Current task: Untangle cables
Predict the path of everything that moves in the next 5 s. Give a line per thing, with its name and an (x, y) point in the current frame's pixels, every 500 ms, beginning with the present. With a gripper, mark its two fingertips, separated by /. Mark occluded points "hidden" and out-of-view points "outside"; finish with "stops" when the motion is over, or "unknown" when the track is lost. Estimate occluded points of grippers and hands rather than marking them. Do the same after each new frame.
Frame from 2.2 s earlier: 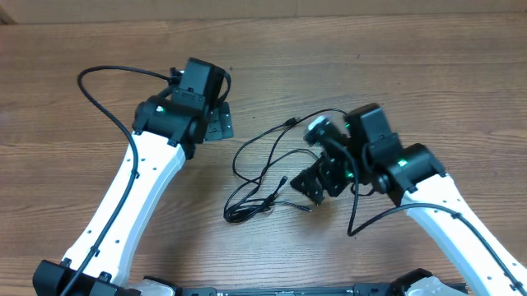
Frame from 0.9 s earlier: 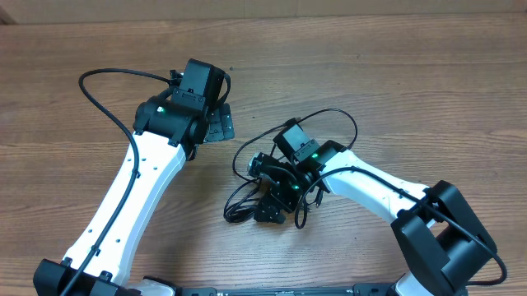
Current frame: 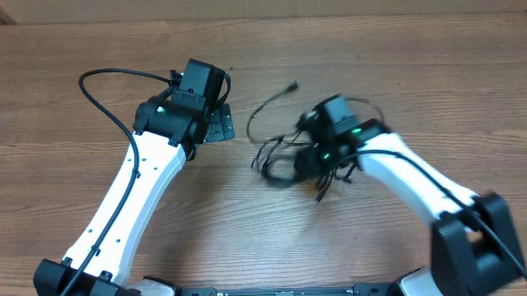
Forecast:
black cable: (323, 140) (333, 111) (337, 109) (340, 115) (342, 119) (342, 119) (343, 118) (345, 114) (347, 110) stops
black cable: (303, 164) (321, 144) (325, 144) (318, 157) (311, 166) (311, 166) (314, 163) (319, 156) (325, 149) (328, 145) (330, 142)
black cable: (276, 146) (298, 122) (309, 122) (304, 136) (298, 146) (298, 146) (300, 144) (306, 137) (311, 130) (315, 126) (319, 123)
robot's left gripper: (175, 131)/(219, 123) (175, 131)/(219, 123) (175, 132)/(219, 124) (176, 130)/(220, 122) (176, 130)/(220, 122) (179, 132)/(223, 124) (186, 131)/(229, 123) (187, 134)/(230, 126) (202, 143)/(244, 137) (233, 129)/(272, 130) (258, 115)/(294, 108)
robot's right gripper: (296, 171)/(311, 163) (317, 122)/(335, 115) (332, 113)/(352, 107) (338, 121)/(380, 113) (330, 156)/(360, 142) (313, 165)/(335, 148) (303, 175)/(318, 156) (302, 171)/(302, 171) (316, 142)/(317, 142) (326, 126)/(326, 126) (327, 120)/(327, 120)

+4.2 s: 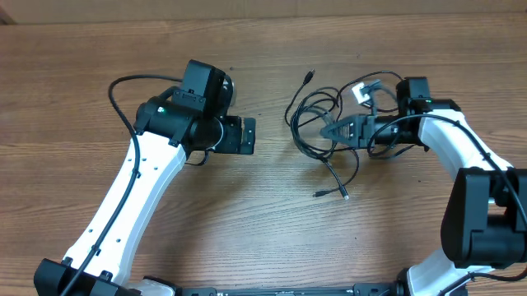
black cable: (348, 109) (348, 107) (348, 106) (348, 105) (347, 105) (343, 106) (338, 107) (334, 105) (330, 103) (326, 101) (321, 98)
black cable: (328, 146) (329, 144) (330, 141) (331, 140) (331, 140) (326, 142) (319, 144) (314, 142) (309, 140) (305, 138) (303, 136)
black cable: (313, 127) (317, 125) (321, 122) (323, 120) (324, 120) (317, 120) (307, 119) (301, 116) (295, 112) (290, 110) (288, 109)
robot's left gripper: (214, 138)/(255, 140) (242, 124)/(279, 118) (260, 107)/(295, 107) (276, 94)/(305, 104) (299, 105)/(315, 113) (305, 108)/(305, 108) (266, 118)/(266, 117) (248, 118)/(248, 118) (263, 116)/(263, 116) (272, 116)/(272, 116) (264, 110)/(264, 110)
robot's right gripper: (323, 131)/(323, 131) (326, 124)/(326, 124) (327, 119)/(327, 119) (327, 119)/(327, 119) (327, 119)/(327, 119) (327, 119)/(327, 119) (323, 124)/(332, 134) (321, 122)/(332, 141) (294, 133)/(316, 153) (297, 139)/(327, 154) (298, 139)/(328, 153)

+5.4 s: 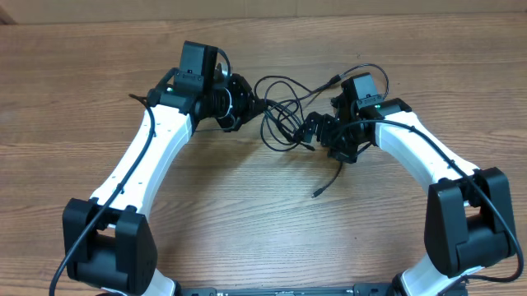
black cable: (319, 97) (315, 95) (314, 94) (310, 96) (308, 98) stops
black cable: (302, 136) (301, 136) (300, 138) (287, 138) (283, 139) stops
black cable: (287, 109) (282, 108) (280, 112) (267, 117) (261, 117) (259, 117) stops
robot's left gripper: (264, 105)/(264, 104) (258, 99)/(258, 98) (253, 97)/(253, 97) (244, 92)/(244, 92) (226, 112)/(234, 73) (198, 125)/(229, 104) (206, 150)/(239, 131) (216, 158)/(241, 138) (223, 154)/(243, 138) (233, 150)/(238, 146) (236, 148)/(236, 148)

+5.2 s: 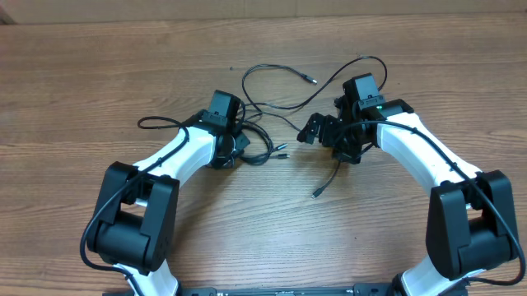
black cable: (307, 102) (304, 98) (303, 94) (307, 92) (308, 91) (306, 93) (304, 96) (301, 99) (298, 103) (295, 106) (277, 117)
black cable: (281, 143) (282, 138) (284, 135) (289, 134) (292, 133) (292, 132) (292, 135) (290, 138) (287, 141) (285, 143) (275, 148)
black cable: (257, 120) (257, 116) (259, 112) (264, 110) (268, 109) (267, 109) (264, 112) (261, 117) (257, 122) (254, 125) (232, 137)
robot's left gripper: (236, 151)/(236, 151) (234, 136)/(234, 136) (242, 133)/(242, 133) (257, 122)/(257, 122) (261, 115)/(261, 115) (261, 111)/(262, 111) (253, 107)/(253, 107) (246, 100)/(247, 99) (242, 117)/(242, 116) (244, 119)/(244, 119) (210, 136)/(210, 136)
robot's right gripper: (300, 139)/(331, 154) (287, 138)/(313, 152) (271, 142)/(297, 154) (280, 142)/(309, 152) (284, 143)/(314, 153) (283, 144)/(313, 154) (283, 144)/(313, 154) (286, 145)/(318, 155) (287, 145)/(318, 155) (288, 147)/(320, 157) (291, 148)/(323, 158)

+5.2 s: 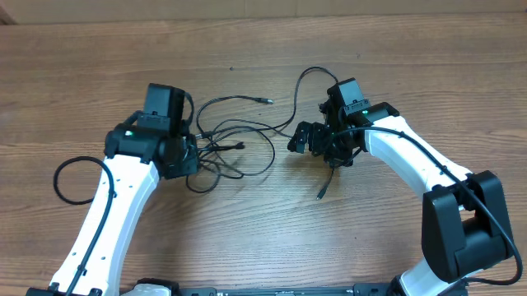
black cable: (265, 123) (243, 141) (239, 143) (239, 143) (239, 143) (239, 143) (239, 143) (237, 143) (235, 142) (232, 142) (226, 140)
black cable: (218, 144) (189, 164) (184, 170) stops
robot's left gripper: (192, 152)/(192, 152) (174, 176)/(174, 176) (170, 205)/(161, 163) stops
robot's right gripper: (291, 148)/(324, 158) (291, 147)/(323, 157) (291, 147)/(323, 157) (290, 146)/(323, 156) (270, 135)/(294, 151) (254, 131)/(280, 156) (241, 132)/(268, 155) (235, 133)/(259, 155) (240, 138)/(252, 148) (246, 146)/(246, 146) (236, 135)/(236, 135)

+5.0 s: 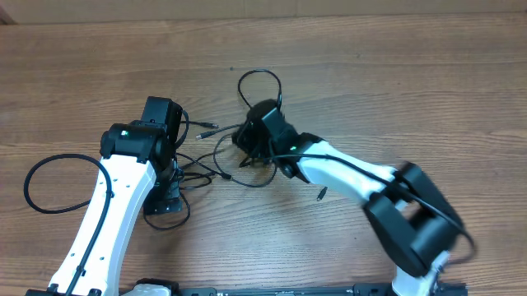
black cable: (226, 140) (253, 110) (328, 87) (389, 92) (416, 103) hidden hidden hidden (449, 108) stops
black cable: (183, 173) (210, 159) (241, 146) (256, 141) (264, 143) (272, 147) stops
robot's right gripper: (236, 135)/(236, 135) (269, 71)/(269, 71) (373, 19)/(373, 19) (455, 6)/(455, 6) outside outside outside outside (522, 56)/(522, 56) (506, 46)/(506, 46) (485, 52)/(496, 63)

